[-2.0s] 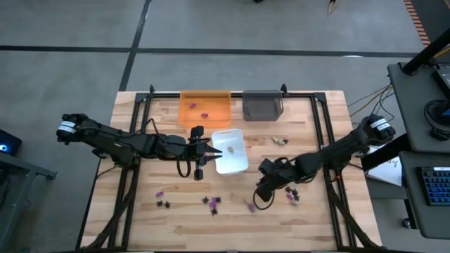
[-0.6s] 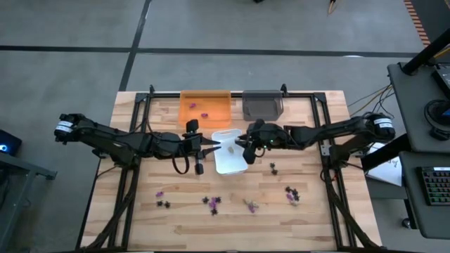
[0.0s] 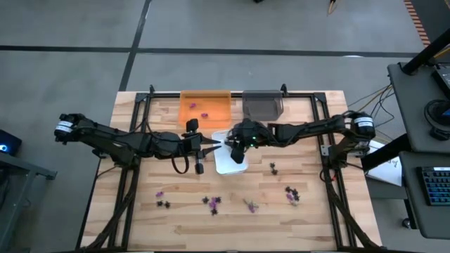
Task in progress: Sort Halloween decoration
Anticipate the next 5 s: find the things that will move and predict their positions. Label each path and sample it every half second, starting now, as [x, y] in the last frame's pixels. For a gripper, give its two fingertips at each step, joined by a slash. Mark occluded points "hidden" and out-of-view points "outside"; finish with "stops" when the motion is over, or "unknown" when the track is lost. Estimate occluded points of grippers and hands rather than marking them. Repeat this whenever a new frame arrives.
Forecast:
robot's left gripper: [221, 143]/[221, 145] [217, 138]/[218, 141] [214, 136]/[215, 138] [215, 137]/[215, 139] [214, 138]/[215, 140] [217, 140]/[217, 142] [224, 143]/[224, 145] [235, 147]/[236, 150] [240, 149]/[241, 151] stops
robot's right gripper: [226, 142]/[227, 139] [226, 146]/[226, 142] [230, 148]/[230, 144] [230, 149]/[230, 144] [233, 150]/[233, 145] [250, 166]/[250, 162] [267, 175]/[267, 173] [277, 171]/[278, 169] [277, 171]/[280, 168] [275, 173]/[282, 167] [256, 164]/[263, 156]

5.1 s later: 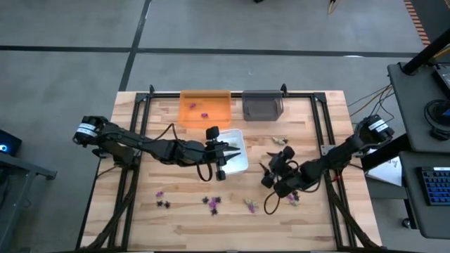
black toy spider: hidden hidden hidden [274, 171] [273, 172] [272, 172] [268, 157] hidden hidden hidden hidden
robot's left gripper: [240, 149]/[240, 152] [240, 149]/[240, 152] [241, 154]/[241, 157] [241, 154]/[241, 157] [241, 154]/[241, 157] [241, 154]/[241, 157] [241, 154]/[241, 156] [236, 155]/[237, 158] [231, 152]/[231, 155] stops
robot's right gripper: [260, 163]/[267, 154] [261, 172]/[267, 163] [272, 180]/[274, 170] [272, 177]/[275, 170] [272, 174]/[274, 171] [272, 173]/[272, 173] [265, 163]/[265, 163] [262, 118]/[262, 118] [262, 103]/[262, 103] [269, 106]/[269, 106] [261, 106]/[261, 105]

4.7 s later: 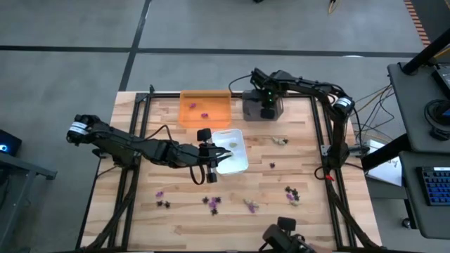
robot's left gripper: [230, 152]/[231, 154] [230, 152]/[230, 154] [225, 153]/[226, 156] [206, 157]/[207, 159] [192, 163]/[191, 165] [189, 161]/[188, 163] [192, 158]/[192, 160] [191, 154]/[191, 156] stops
robot's right gripper: [266, 105]/[266, 105] [260, 107]/[261, 103] [259, 105]/[260, 102] [257, 117]/[258, 114] [259, 142]/[260, 139] [255, 162]/[255, 159] [254, 160]/[254, 158] stops

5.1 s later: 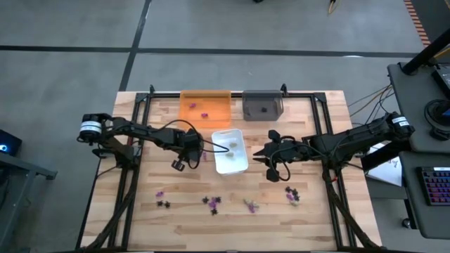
purple toy skull: hidden hidden hidden hidden hidden [210, 96] hidden hidden hidden [205, 105] hidden
robot's left gripper: [194, 153]/[192, 156] [193, 155]/[193, 155] [192, 154]/[192, 154] [198, 134]/[198, 134] [204, 96]/[204, 96] [207, 102]/[207, 102] [201, 106]/[201, 106] [203, 104]/[203, 104] [204, 102]/[204, 105] [200, 101]/[200, 105] [210, 104]/[211, 108]

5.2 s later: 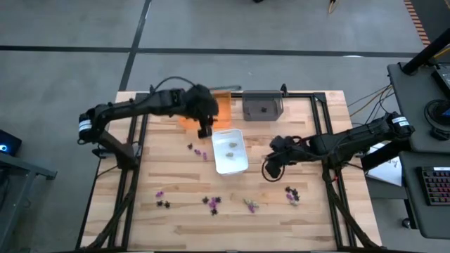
black toy spider: hidden hidden [272, 165] [272, 165] [272, 165] [272, 165] [270, 166] [264, 160] hidden hidden hidden
robot's left gripper: [217, 117]/[217, 121] [230, 150]/[229, 154] [227, 154]/[227, 159] [222, 155]/[221, 159] stops
robot's right gripper: [266, 159]/[267, 157] [276, 159]/[278, 157] [272, 166]/[273, 159] [270, 168]/[271, 160] [274, 167]/[275, 161] [271, 168]/[272, 163] [270, 167]/[270, 166] [266, 164]/[266, 164] [253, 139]/[253, 139] [261, 114]/[261, 114] [276, 104]/[276, 104]

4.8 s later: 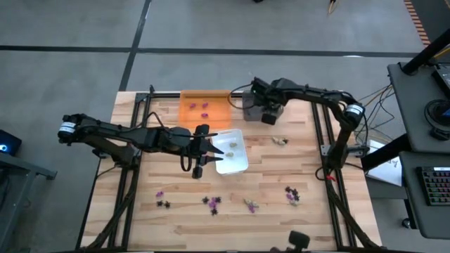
robot's left gripper: [223, 154]/[223, 158] [223, 154]/[223, 158] [221, 155]/[221, 159] [209, 161]/[209, 164] [194, 181]/[195, 184] [176, 192]/[178, 195] [167, 193]/[167, 197] [160, 192]/[161, 196] [159, 191]/[160, 195] [159, 193]/[159, 193] [169, 186]/[169, 186]
robot's right gripper: [271, 107]/[271, 107] [274, 105]/[275, 104] [273, 106]/[275, 103] [269, 107]/[270, 105] [260, 123]/[261, 120] [257, 134]/[257, 132] [257, 138]/[257, 135] [256, 138]/[256, 136] [256, 138]/[256, 136] [256, 138]/[256, 136] [258, 141]/[258, 139]

